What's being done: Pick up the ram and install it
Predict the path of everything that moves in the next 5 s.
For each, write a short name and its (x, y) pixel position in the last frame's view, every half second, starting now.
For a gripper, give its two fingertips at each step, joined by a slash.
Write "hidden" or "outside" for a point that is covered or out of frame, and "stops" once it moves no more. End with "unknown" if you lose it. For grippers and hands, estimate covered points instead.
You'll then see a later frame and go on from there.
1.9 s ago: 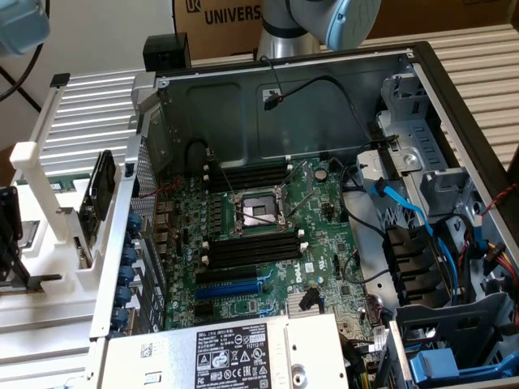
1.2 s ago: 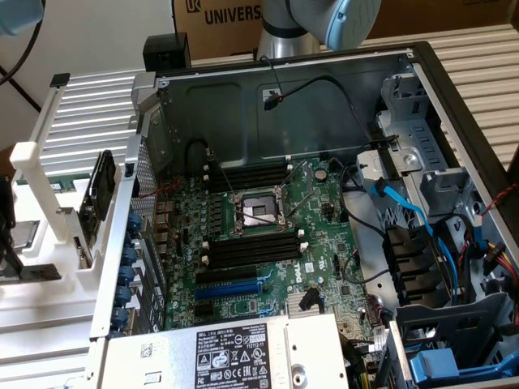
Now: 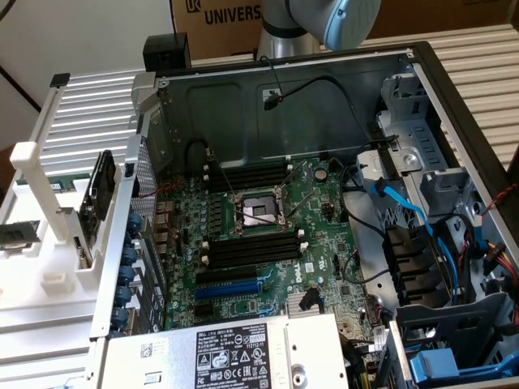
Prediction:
green RAM stick: (0, 236) (0, 220) (0, 206) (0, 194) (0, 181) (0, 168) (0, 156) (26, 145) (58, 134) (90, 123) (118, 113)
black robot gripper: outside outside outside outside outside outside (2, 151)/(4, 146) (28, 142)/(29, 137) (60, 131)/(61, 126) (91, 120)/(92, 115) (120, 110)/(121, 105)

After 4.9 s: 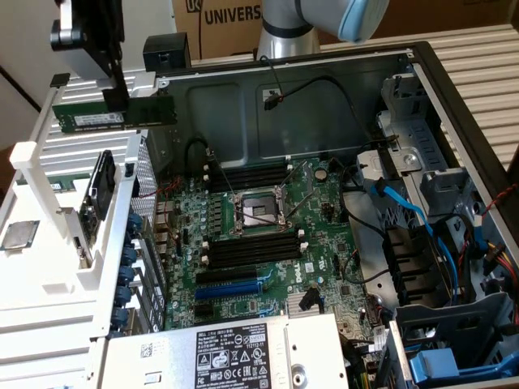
green RAM stick: (115, 114) (130, 109) (145, 104) (161, 100) (177, 95) (198, 95) (219, 94) (231, 97) (237, 104) (242, 109) (242, 110)
black robot gripper: (117, 111)/(118, 106) (132, 106)/(133, 101) (148, 101)/(149, 96) (164, 96)/(164, 91) (180, 92)/(181, 87) (201, 91)/(202, 86) (223, 91)/(223, 86) (235, 95)/(235, 90) (242, 102)/(242, 97) (247, 107)/(247, 102) (247, 107)/(247, 102)

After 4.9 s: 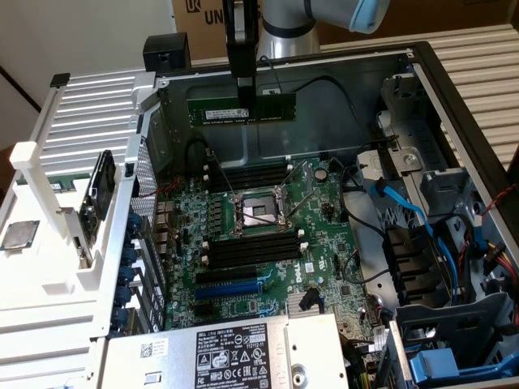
green RAM stick: (242, 109) (241, 111) (240, 113) (240, 113) (239, 115) (239, 121) (238, 125) (238, 128) (238, 134) (239, 141) (240, 149)
black robot gripper: (247, 107)/(247, 102) (247, 108)/(247, 103) (245, 110)/(245, 106) (245, 110)/(245, 105) (244, 113)/(244, 108) (243, 119)/(243, 114) (243, 122)/(243, 118) (243, 125)/(243, 120) (243, 131)/(243, 126) (244, 139)/(244, 134) (245, 146)/(245, 142)

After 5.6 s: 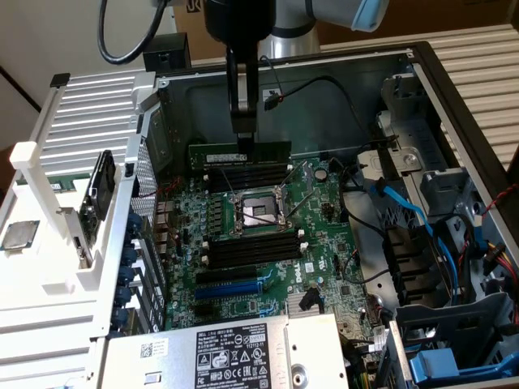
green RAM stick: (241, 156) (242, 161) (244, 166) (247, 170) (248, 175) (249, 179) (250, 184) (251, 188) (252, 193) (252, 198) (253, 202)
black robot gripper: (246, 153)/(246, 148) (247, 158)/(247, 153) (249, 163)/(249, 158) (251, 168)/(251, 163) (253, 172)/(253, 167) (254, 177)/(254, 172) (255, 181)/(255, 177) (255, 186)/(255, 181) (256, 191)/(256, 186) (256, 195)/(256, 190) (257, 200)/(257, 195)

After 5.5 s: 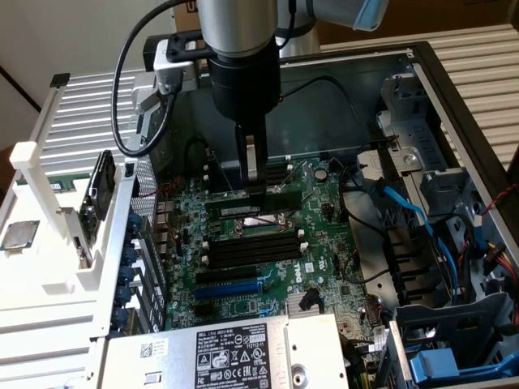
green RAM stick: (254, 207) (254, 208) (254, 209) (255, 210) (254, 213) (254, 215) (254, 218) (254, 221) (254, 224) (254, 227) (254, 230)
black robot gripper: (257, 204)/(257, 199) (257, 206)/(257, 201) (258, 207)/(258, 202) (258, 209)/(258, 204) (258, 211)/(258, 206) (258, 214)/(258, 209) (258, 216)/(258, 212) (258, 219)/(258, 214) (258, 222)/(258, 217) (258, 225)/(258, 221) (258, 229)/(258, 224)

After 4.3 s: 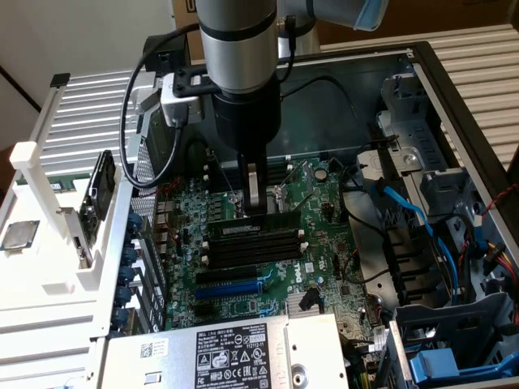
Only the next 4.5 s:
green RAM stick: (254, 226) (254, 229) (254, 231) (254, 233) (254, 234) stops
black robot gripper: (258, 224)/(258, 220) (258, 227)/(258, 222) (258, 230)/(258, 225) (259, 232)/(259, 227) (258, 233)/(258, 228) stops

